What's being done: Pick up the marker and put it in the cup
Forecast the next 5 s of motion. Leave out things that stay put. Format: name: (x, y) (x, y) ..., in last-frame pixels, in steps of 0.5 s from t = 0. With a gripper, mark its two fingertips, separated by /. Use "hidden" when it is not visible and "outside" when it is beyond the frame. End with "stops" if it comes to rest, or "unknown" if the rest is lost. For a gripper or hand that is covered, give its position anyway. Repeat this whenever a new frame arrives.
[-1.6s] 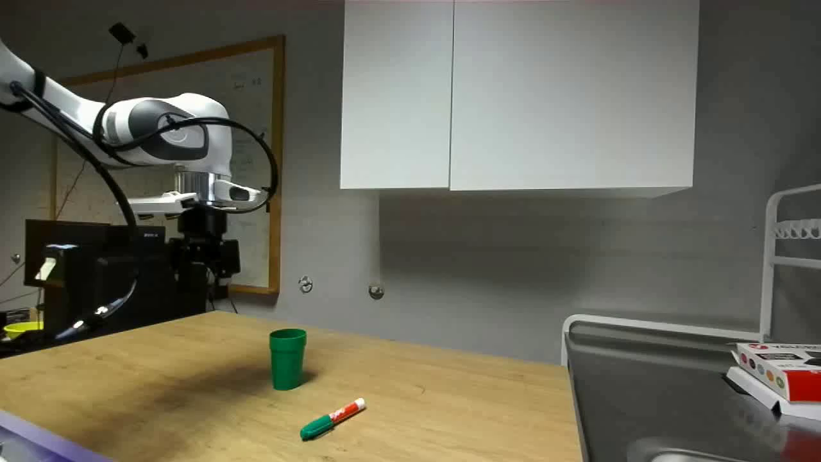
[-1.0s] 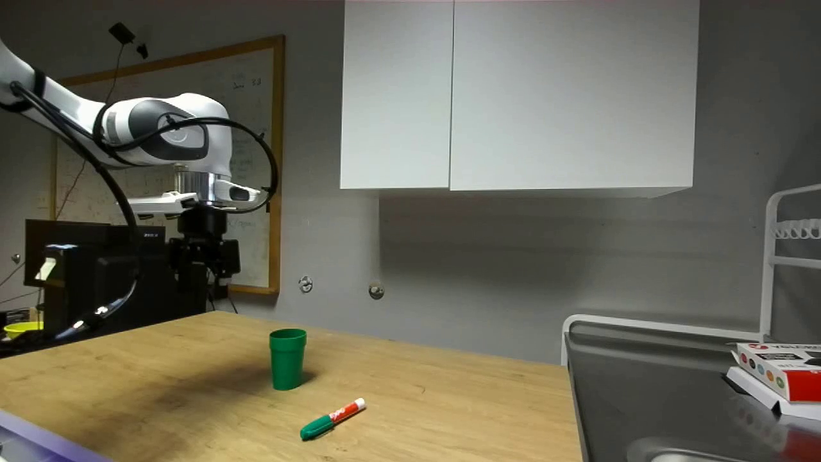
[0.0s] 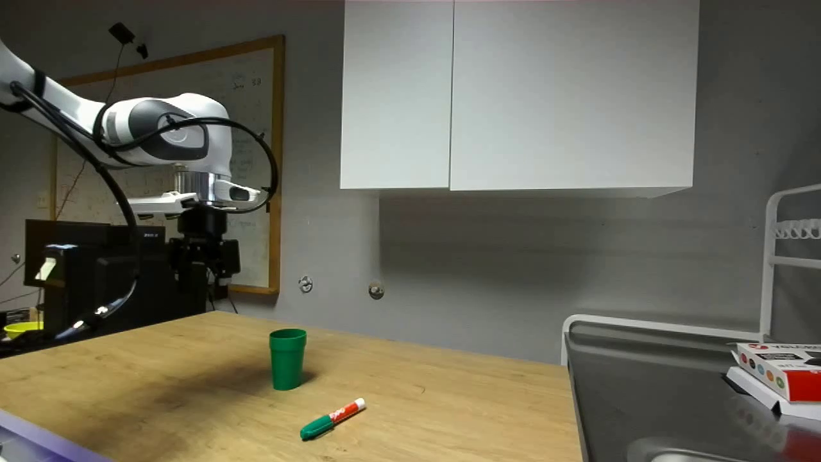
gripper: (220, 298)/(186, 294) (238, 301)/(206, 297) (280, 311)/(248, 302) (325, 332)/(290, 321) (348, 352)/(311, 344) (348, 395)/(310, 380) (340, 428)/(303, 405) (335, 421)/(299, 400) (342, 418)/(307, 397) (338, 427)/(304, 405) (328, 425)/(314, 415)

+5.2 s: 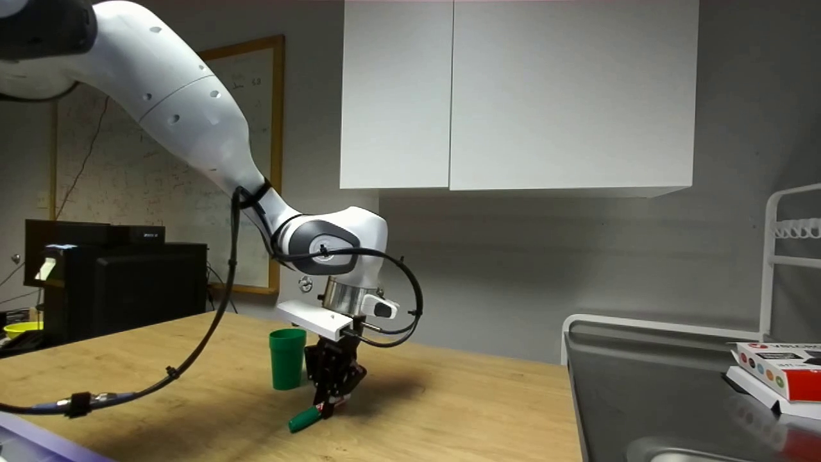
marker with green cap: (319, 412) (327, 372) (331, 318) (325, 272) (309, 263) (302, 277) (296, 290) (294, 301) (293, 305) (295, 306) (302, 305)
gripper: (326, 419)/(318, 414) (331, 390)/(323, 386) (346, 316)/(341, 313) (332, 273)/(328, 270) (314, 261)/(310, 259) (312, 283)/(310, 280) (298, 296)/(296, 294) (300, 303)/(298, 301) (298, 307)/(296, 305) (298, 305)/(296, 303) (310, 300)/(308, 299)

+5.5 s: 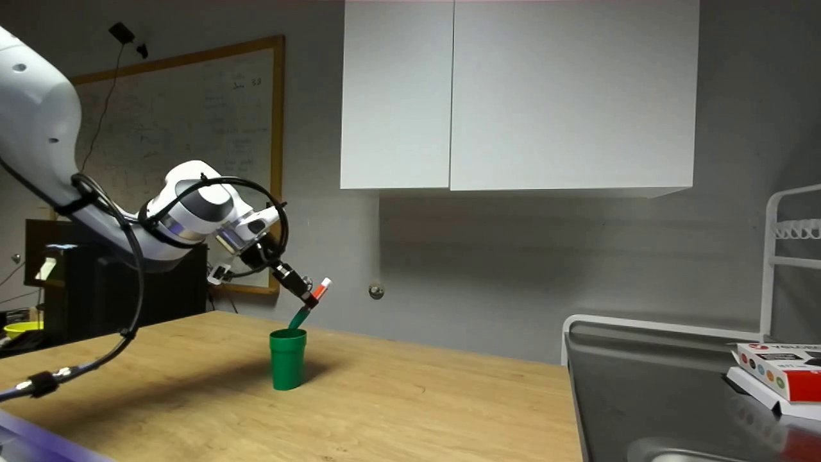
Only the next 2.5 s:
marker with green cap: (309, 304) (306, 309) (307, 311) (309, 313) (293, 343) (291, 356)

